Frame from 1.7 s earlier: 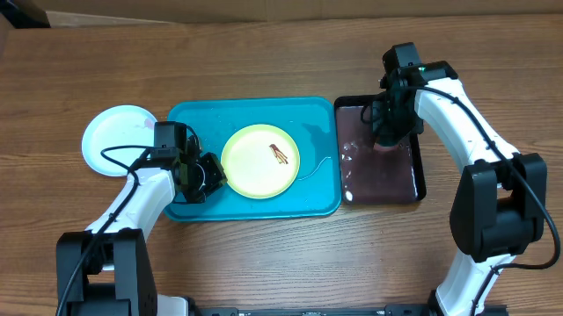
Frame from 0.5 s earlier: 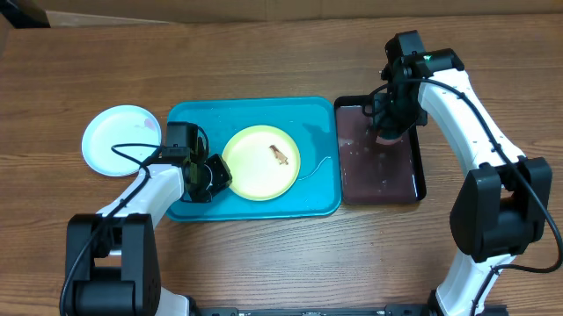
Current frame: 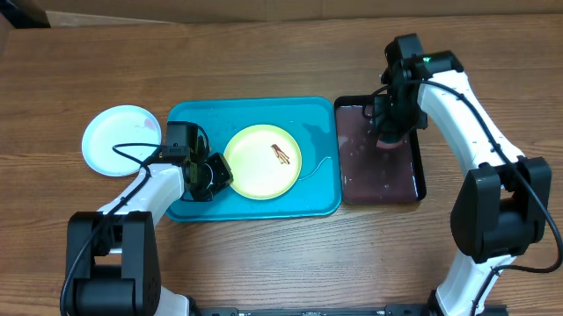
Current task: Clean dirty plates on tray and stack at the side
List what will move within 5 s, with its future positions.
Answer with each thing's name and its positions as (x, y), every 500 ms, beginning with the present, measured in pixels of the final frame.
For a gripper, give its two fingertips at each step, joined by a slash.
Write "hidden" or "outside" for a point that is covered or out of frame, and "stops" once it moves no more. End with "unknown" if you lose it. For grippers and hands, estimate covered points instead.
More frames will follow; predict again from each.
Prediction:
green sponge: (391, 132) (390, 137) (389, 143) (386, 153) (385, 153) (386, 146) (385, 141) (384, 145) (381, 150) (344, 147) (286, 133)
robot's right gripper: (387, 131)/(387, 131) (387, 144)/(387, 144) (387, 143)/(387, 143) (379, 155)/(391, 154) (378, 154)/(392, 154) (385, 153)/(385, 153) (388, 131)/(388, 131) (385, 143)/(385, 143) (375, 156)/(375, 156) (359, 116)/(359, 116) (289, 133)/(289, 133)

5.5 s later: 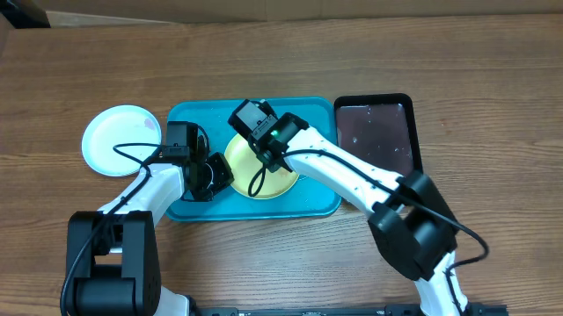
yellow plate: (262, 162) (263, 162) (263, 164) (264, 163) (264, 163) (264, 163) (267, 163) (267, 145) (302, 99) (366, 108) (348, 109)
green sponge: (276, 159) (283, 161) (271, 175) (296, 131) (368, 131) (372, 147) stops
robot's left gripper: (231, 179)/(231, 179) (231, 180)/(232, 180) (231, 181)/(231, 181) (232, 181)/(232, 181) (232, 182)/(233, 181) (231, 182)/(236, 179) (236, 182)/(236, 182) (223, 153)/(223, 153) (261, 104)/(261, 104) (327, 103)/(327, 103) (357, 97)/(357, 97)
robot's right gripper: (288, 144)/(288, 144) (289, 150)/(289, 150) (268, 173)/(268, 173) (281, 128)/(281, 128) (365, 131)/(365, 131) (363, 129)/(390, 129) (421, 101)/(460, 115) (441, 101)/(479, 118) stops

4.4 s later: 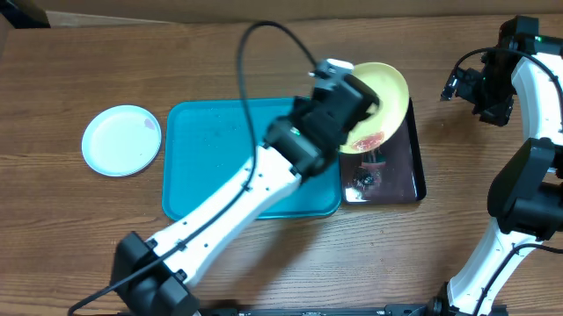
yellow plate: (369, 108) (351, 109) (333, 109) (287, 108) (146, 104) (91, 124) (116, 137) (121, 140) stops
robot's left gripper: (319, 103)/(319, 103) (357, 99)/(357, 99) (333, 102)/(333, 102) (253, 106)/(253, 106) (100, 145)/(100, 145) (77, 161)/(77, 161) (87, 178)/(104, 140) (172, 149)/(199, 127) (223, 150)/(262, 140) (230, 150)/(269, 141) (230, 150)/(269, 141)

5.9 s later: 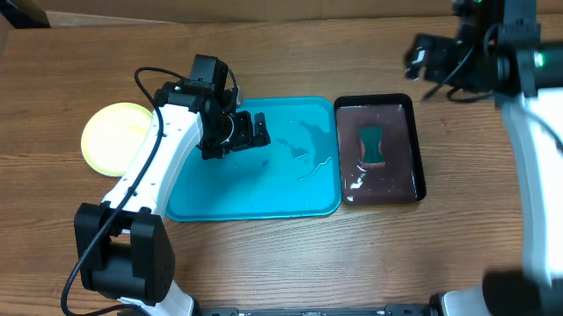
robot's left gripper: (230, 150)/(268, 141) (230, 150)/(268, 141) (229, 150)/(268, 141) (229, 150)/(268, 141) (229, 150)/(268, 141) (229, 150)/(268, 141) (229, 150)/(268, 141) (229, 150)/(268, 141) (231, 139)/(273, 134) (186, 146)/(237, 148) (148, 181)/(196, 179)
robot's right gripper: (401, 62)/(451, 68) (413, 63)/(480, 56) (523, 147)/outside (446, 165)/(502, 155) (414, 173)/(460, 170) (400, 183)/(448, 174) stops

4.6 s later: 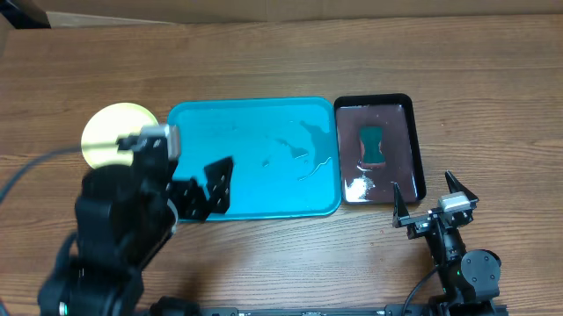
robot's left gripper: (178, 159)/(230, 160) (141, 180)/(189, 181) (118, 175)/(169, 183) (128, 171)/(175, 177) (148, 176)/(189, 172) (158, 189)/(201, 183) (162, 183)/(210, 188) stops

